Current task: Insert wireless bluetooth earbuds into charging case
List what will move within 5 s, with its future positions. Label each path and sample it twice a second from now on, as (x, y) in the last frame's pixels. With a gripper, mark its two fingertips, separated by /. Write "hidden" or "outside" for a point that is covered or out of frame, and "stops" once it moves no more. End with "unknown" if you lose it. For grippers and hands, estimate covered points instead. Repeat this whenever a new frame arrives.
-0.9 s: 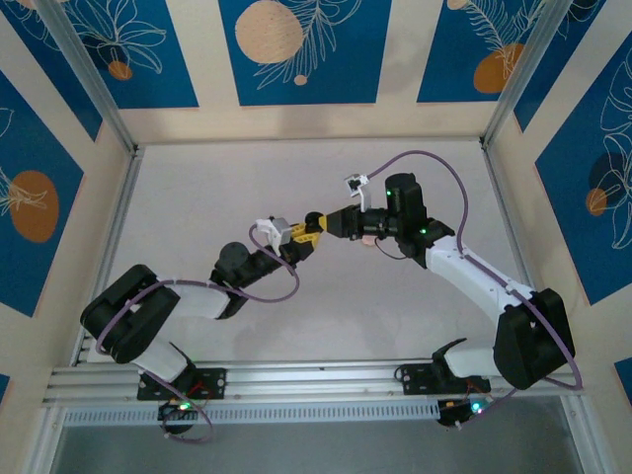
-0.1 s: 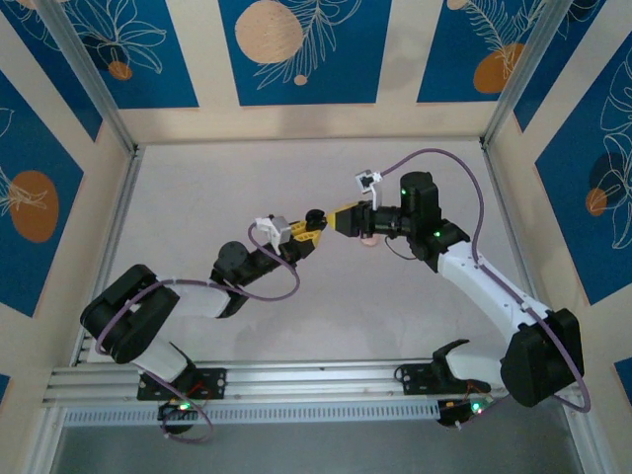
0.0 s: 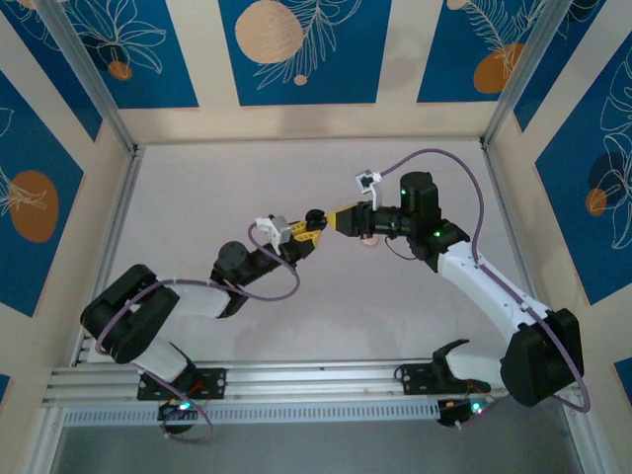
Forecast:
black round earbud charging case: (316, 220) (316, 220) (316, 220) (322, 222) (326, 227) (334, 231) (335, 235) stops
robot's left gripper: (316, 226)/(318, 230) (316, 226)/(318, 230) (316, 227)/(319, 231) (325, 228)/(327, 232) (326, 230)/(328, 233) (336, 237)/(338, 237) (337, 242)/(339, 240) (334, 243)/(339, 238) (314, 250)/(325, 243) (210, 224)/(244, 215) (182, 229)/(219, 225)
robot's right gripper: (331, 211)/(337, 208) (331, 212)/(335, 211) (331, 213)/(335, 211) (324, 211)/(330, 208) (336, 209)/(339, 206) (372, 214)/(379, 219) (380, 217)/(388, 223) (384, 217)/(392, 223) (392, 214)/(404, 222) (423, 225)/(451, 236) (428, 226)/(457, 234)

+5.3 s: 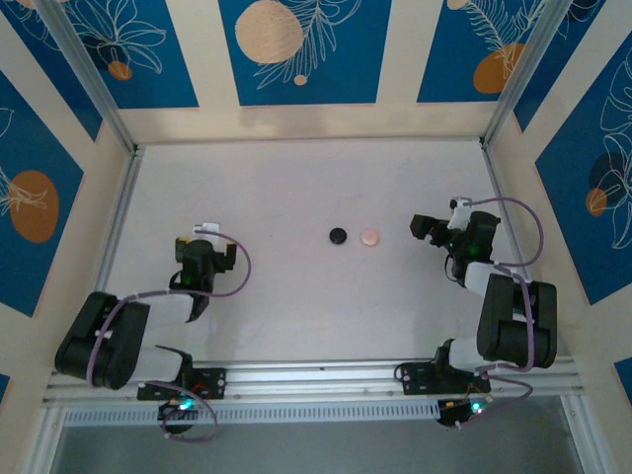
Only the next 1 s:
robot's left gripper: (189, 239)/(224, 241) (178, 224)/(213, 222) (179, 225)/(214, 223)

